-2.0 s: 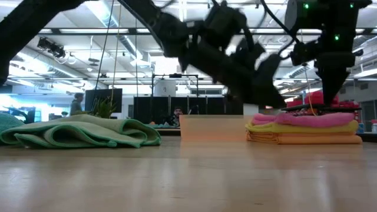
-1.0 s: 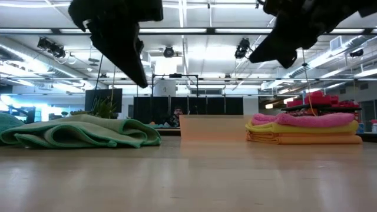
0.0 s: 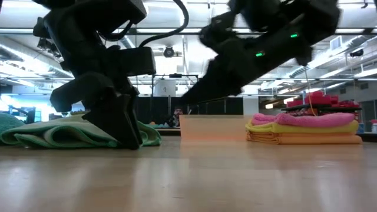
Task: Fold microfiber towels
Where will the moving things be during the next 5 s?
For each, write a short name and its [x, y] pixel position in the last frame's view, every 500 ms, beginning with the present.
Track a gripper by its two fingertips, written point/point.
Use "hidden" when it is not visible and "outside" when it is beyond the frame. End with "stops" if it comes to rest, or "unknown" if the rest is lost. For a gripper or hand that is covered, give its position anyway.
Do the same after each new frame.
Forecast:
green microfiber towel: [82, 132] [83, 132] [86, 131] [99, 123] [147, 89] [164, 70] [157, 88] [171, 123] [187, 147] [194, 153] [197, 147]
robot's left gripper: [138, 150]/[135, 154] [136, 153]/[136, 154] [137, 153]/[137, 154] [140, 86]/[140, 86] [129, 2]/[129, 2] outside outside [93, 37]/[93, 36] [99, 69]/[98, 68] [102, 60]/[101, 60] [104, 61]/[103, 60]
robot's right gripper: [175, 105]/[176, 107] [154, 139]/[154, 138] [157, 150]/[157, 147] [176, 138]/[176, 138] [233, 35]/[233, 35] outside outside outside outside outside outside

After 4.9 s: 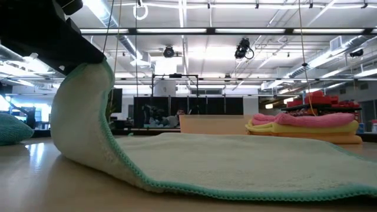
green microfiber towel: [194, 154] [208, 119] [201, 93] [188, 69] [179, 52] [181, 65] [183, 77] [125, 73] [154, 53] [174, 85] [177, 89]
robot's left gripper: [104, 61]/[103, 60] [100, 32]/[100, 31] outside outside outside outside outside outside outside [38, 5]/[37, 4] outside
robot's right gripper: outside outside outside outside outside outside outside outside outside [300, 4]/[299, 4] outside

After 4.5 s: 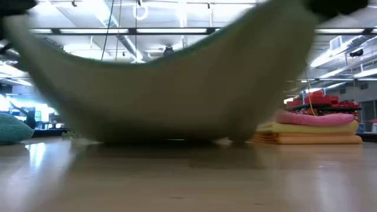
green microfiber towel: [174, 85] [177, 89] [179, 96] [175, 119] [172, 143] [172, 148] [173, 149] [174, 150] [170, 152] [141, 164] [133, 167]
robot's left gripper: [38, 5]/[37, 4] outside outside [69, 77]/[69, 77] [77, 111]/[77, 111] [83, 113]/[83, 113] [84, 113]/[86, 114] [91, 112]/[90, 112] [84, 158]/[84, 158] [56, 73]/[53, 71] [118, 128]/[118, 128]
robot's right gripper: [300, 4]/[299, 4] outside [256, 26]/[255, 26] [266, 117]/[266, 117] [260, 121]/[260, 121] [261, 123]/[261, 123] [257, 124]/[259, 124] [240, 80]/[246, 89] [270, 158]/[270, 158] [222, 106]/[222, 106] [220, 98]/[220, 98]

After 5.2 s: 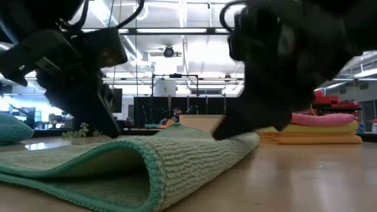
green microfiber towel: [133, 167] [186, 172] [190, 172] [190, 172] [190, 172] [191, 172] [191, 171] [192, 170] [189, 168] [161, 159] [140, 154]
robot's left gripper: [119, 135]/[119, 135] [105, 143]/[104, 143] [100, 127]/[100, 127] [94, 131]/[92, 130] [76, 149]/[61, 151] [75, 165]/[61, 172] [71, 168]/[56, 176] [69, 170]/[56, 178] [67, 179]/[65, 181] [77, 97]/[76, 97] [78, 106]/[78, 106]
robot's right gripper: [219, 134]/[219, 134] [222, 117]/[222, 117] [214, 115]/[214, 115] [223, 120]/[221, 120] [220, 120]/[210, 120] [223, 129]/[211, 129] [233, 150]/[221, 148] [238, 162]/[228, 160] [237, 163]/[234, 162] [230, 71]/[227, 73] [237, 118]/[226, 121]

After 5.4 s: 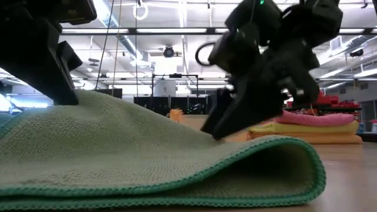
green microfiber towel: [143, 158] [141, 154] [162, 150] [160, 153] stops
robot's right gripper: [218, 134]/[203, 136] [216, 150]/[215, 150] [238, 100]/[230, 102] [260, 14]/[238, 24] outside outside [234, 72]/[216, 81] [232, 117]/[218, 122] [227, 108]/[226, 109] [232, 106]/[225, 109] [243, 105]/[226, 115]

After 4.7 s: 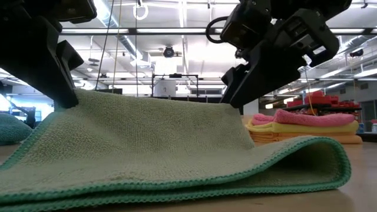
green microfiber towel: [160, 153] [160, 153] [160, 153] [152, 109] [161, 69] [173, 102] [217, 149] [224, 146] [224, 149] [225, 152] [225, 153]
robot's left gripper: [76, 107]/[75, 107] [76, 107]/[75, 107] [76, 107]/[75, 107] [73, 41]/[70, 38] [125, 10]/[125, 9] [124, 72]/[123, 72] [129, 170]/[125, 175] [134, 82]/[117, 91] [83, 75]/[96, 58] [97, 139]/[124, 111] [116, 162]/[150, 135]
robot's right gripper: [236, 104]/[222, 111] [241, 106]/[226, 115] [230, 111]/[230, 112] [216, 42]/[216, 42] [198, 31]/[198, 31] [235, 91]/[235, 91] [321, 130]/[317, 128] outside/[355, 86] [286, 81]/[291, 106] [263, 107]/[274, 127] [258, 136]/[271, 150]

